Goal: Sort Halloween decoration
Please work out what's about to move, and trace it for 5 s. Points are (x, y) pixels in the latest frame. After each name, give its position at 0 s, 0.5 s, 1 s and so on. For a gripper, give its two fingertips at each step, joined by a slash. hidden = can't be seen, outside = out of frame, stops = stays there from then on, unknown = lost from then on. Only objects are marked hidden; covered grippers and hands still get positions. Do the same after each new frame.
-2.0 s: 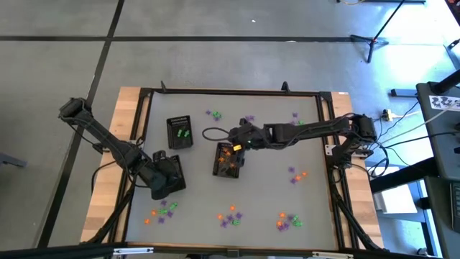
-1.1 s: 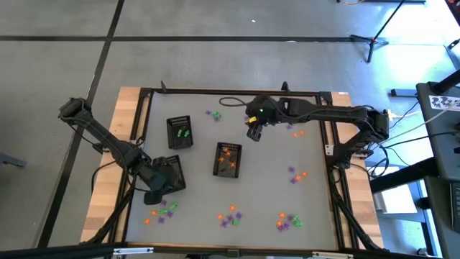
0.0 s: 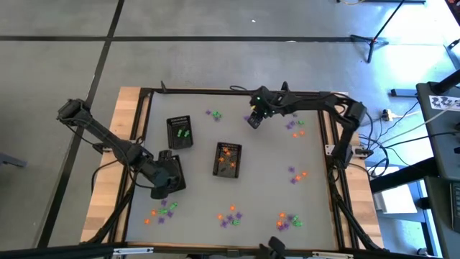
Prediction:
robot's left gripper: (177, 176)/(176, 182) (177, 176)/(177, 182) (176, 178)/(175, 184) (195, 156)/(197, 163) (201, 145)/(204, 151) (215, 155)/(217, 161) (215, 157)/(216, 160) (215, 158)/(215, 158) (210, 163)/(210, 163) (170, 179)/(170, 179) (167, 181)/(167, 181)
robot's right gripper: (252, 116)/(256, 112) (253, 120)/(256, 117) (255, 122)/(255, 122) (236, 139)/(236, 139) (219, 153)/(219, 153) (217, 156)/(217, 156) (216, 157)/(216, 157) (216, 157)/(216, 157) (217, 162)/(217, 152) stops

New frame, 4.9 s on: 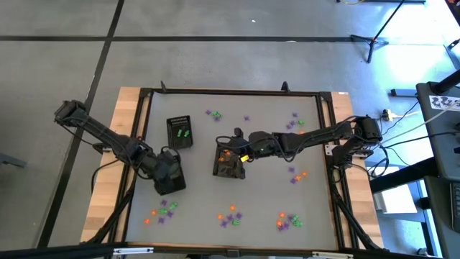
robot's left gripper: (167, 181)/(167, 181) (167, 181)/(167, 181) (165, 185)/(165, 185) (165, 186)/(165, 186) (169, 181)/(169, 187) (171, 177)/(172, 183) (185, 145)/(188, 150) (185, 139)/(189, 144) (186, 144)/(189, 149) stops
robot's right gripper: (218, 162)/(218, 149) (219, 161)/(220, 148) (220, 157)/(222, 144) (220, 156)/(222, 143) (221, 155)/(223, 143) (234, 125)/(239, 115) (244, 114)/(251, 108) (248, 119)/(254, 113) (248, 118)/(252, 115) (249, 119)/(249, 118) (247, 116)/(247, 116)

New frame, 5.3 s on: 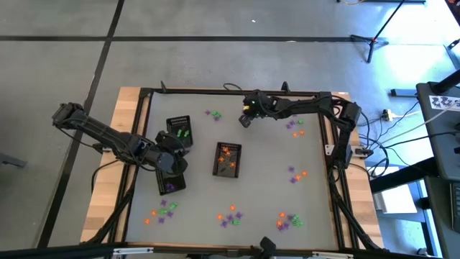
purple toy spider: hidden hidden (242, 114) (240, 121) (241, 124) (240, 126) (237, 126) (234, 126) (219, 146) (216, 147) (213, 150)
robot's left gripper: (186, 147)/(189, 152) (186, 147)/(189, 152) (186, 147)/(190, 152) (186, 147)/(190, 152) (186, 147)/(190, 152) (186, 147)/(190, 152) (186, 147)/(190, 152) (186, 147)/(190, 152) (186, 147)/(190, 152) (191, 144)/(195, 148) (206, 151)/(208, 155)
robot's right gripper: (243, 112)/(246, 109) (245, 113)/(250, 108) (245, 114)/(245, 114) (235, 120)/(235, 120) (240, 124)/(241, 123) (243, 130)/(246, 124) (243, 128)/(244, 127) (237, 126)/(238, 126) (220, 154)/(220, 154) (219, 152)/(219, 152) (216, 151)/(216, 151)

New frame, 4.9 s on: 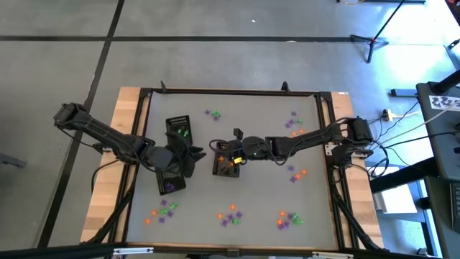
purple toy spider: (213, 150) (213, 149) (213, 149) (213, 149) (200, 158) hidden hidden hidden hidden hidden (175, 186)
robot's left gripper: (204, 150)/(207, 154) (210, 148)/(213, 152) (211, 146)/(214, 149) (212, 149)/(212, 149) (201, 157)/(201, 157) (169, 169)/(169, 169) (169, 170)/(169, 170) (169, 170)/(169, 170) (170, 174)/(170, 174) (170, 175)/(170, 175) (172, 173)/(172, 177)
robot's right gripper: (217, 152)/(217, 152) (216, 150)/(216, 150) (215, 150)/(215, 150) (215, 151)/(215, 151) (223, 154)/(225, 142) (226, 151)/(229, 139) stops

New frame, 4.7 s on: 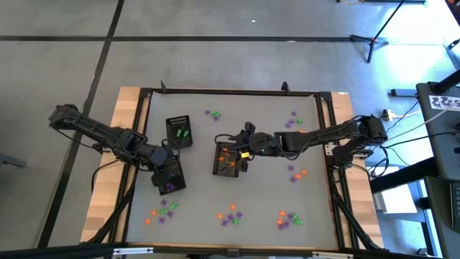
robot's left gripper: (170, 175)/(170, 175) (174, 169)/(175, 173) (179, 161)/(181, 165) (191, 143)/(194, 146) (190, 170)/(189, 175) (184, 184)/(185, 190) (177, 197)/(179, 202) (176, 212)/(177, 217) (169, 207)/(169, 213) (172, 203)/(172, 209) (175, 206)/(175, 212)
robot's right gripper: (226, 151)/(229, 139) (226, 151)/(229, 140) (226, 151)/(229, 139) (225, 151)/(228, 139) (223, 153)/(226, 142) (226, 155)/(228, 143) (236, 163)/(239, 150) (235, 167)/(238, 155) (231, 169)/(235, 157) (230, 169)/(234, 158) (228, 173)/(233, 162)

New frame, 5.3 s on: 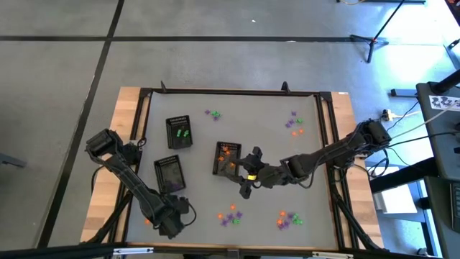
robot's left gripper: (175, 205)/(174, 211) (171, 202)/(171, 207) (172, 207)/(172, 207) (172, 185)/(172, 185) (172, 145)/(172, 145) (175, 127)/(176, 128) (174, 130)/(177, 136) (169, 165)/(169, 169) (158, 197)/(157, 201) (147, 217)/(147, 222) (148, 220)/(147, 225)

